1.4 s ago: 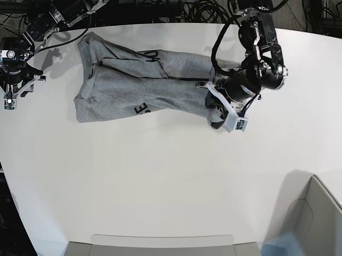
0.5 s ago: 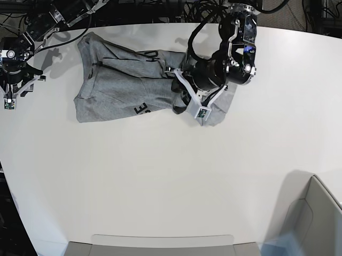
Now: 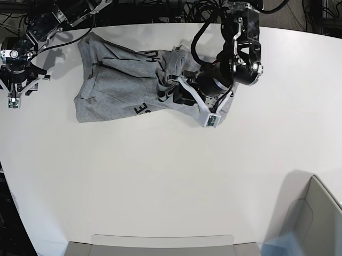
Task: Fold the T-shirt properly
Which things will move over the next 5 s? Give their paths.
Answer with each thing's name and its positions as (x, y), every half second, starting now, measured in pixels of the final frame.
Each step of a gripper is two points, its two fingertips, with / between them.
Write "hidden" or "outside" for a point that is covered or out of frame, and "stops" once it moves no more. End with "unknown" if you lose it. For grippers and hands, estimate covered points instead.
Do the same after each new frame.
grey T-shirt with black lettering: (150, 83) (150, 83) (150, 83) (150, 83) (150, 83) (150, 83) (150, 83) (134, 86) (118, 90) (102, 93) (113, 95)
robot's left gripper: (179, 96)/(170, 93) (185, 85)/(181, 84) (156, 97)/(153, 96) (154, 107)/(150, 105) (189, 90)/(185, 89) (191, 89)/(187, 88) (190, 87)/(186, 85) (191, 82)/(187, 81) (191, 80)/(187, 79) (203, 81)/(199, 80) (221, 81)/(217, 80)
robot's right gripper: (25, 92)/(11, 90) (36, 106)/(22, 104) (39, 95)/(25, 94) (63, 96)/(48, 98) (111, 107)/(97, 112) (75, 82)/(62, 81) (96, 76)/(86, 77) (102, 81)/(100, 81) (50, 88)/(48, 88) (50, 113)/(48, 113) (93, 118)/(91, 119)

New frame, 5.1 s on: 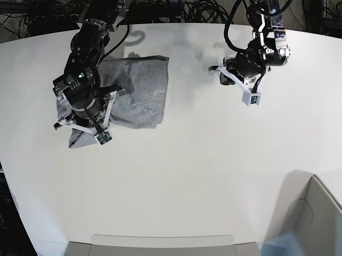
grey T-shirt with black lettering: (115, 96) (130, 94) (144, 91) (153, 90) stops
robot's right gripper: (97, 119)/(94, 120) (145, 109)/(144, 111) (172, 78)/(167, 88) (162, 96)/(153, 111) (131, 106)/(122, 119) (166, 60)/(163, 75) (162, 93)/(155, 109) (186, 81)/(180, 96) (183, 93)/(176, 109) (176, 77)/(170, 92) (193, 74)/(188, 90)

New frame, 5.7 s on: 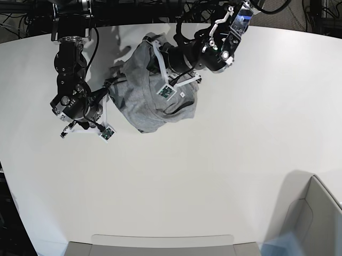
grey T-shirt with black lettering: (153, 89) (158, 96) (163, 104) (165, 107) (173, 131) (176, 140) (178, 142) (188, 150) (264, 145) (263, 139) (261, 132)
robot's left gripper: (149, 61)/(149, 61) (165, 68)/(165, 68) (178, 126)/(178, 126) (147, 75)/(147, 75) (166, 84)/(166, 84) (201, 122)/(201, 122) (169, 147)/(169, 147) (184, 134)/(184, 134) (267, 122)/(267, 122) (268, 125)/(268, 125) (290, 88)/(289, 88)
robot's right gripper: (93, 116)/(93, 116) (115, 91)/(115, 91) (138, 78)/(138, 78) (92, 116)/(92, 116) (131, 101)/(131, 101) (113, 92)/(113, 92) (84, 72)/(84, 72) (84, 63)/(84, 63) (85, 64)/(85, 64) (87, 75)/(87, 75) (100, 56)/(100, 56)

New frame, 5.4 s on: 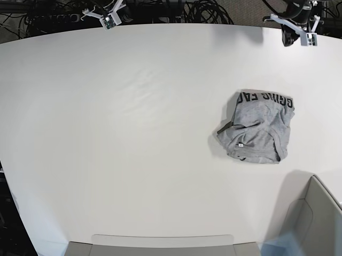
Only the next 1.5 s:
robot's left gripper: (279, 38)/(279, 38) outside outside outside
robot's right gripper: (126, 21)/(126, 21) (122, 0)/(121, 0) (106, 5)/(106, 5) (75, 11)/(75, 11)

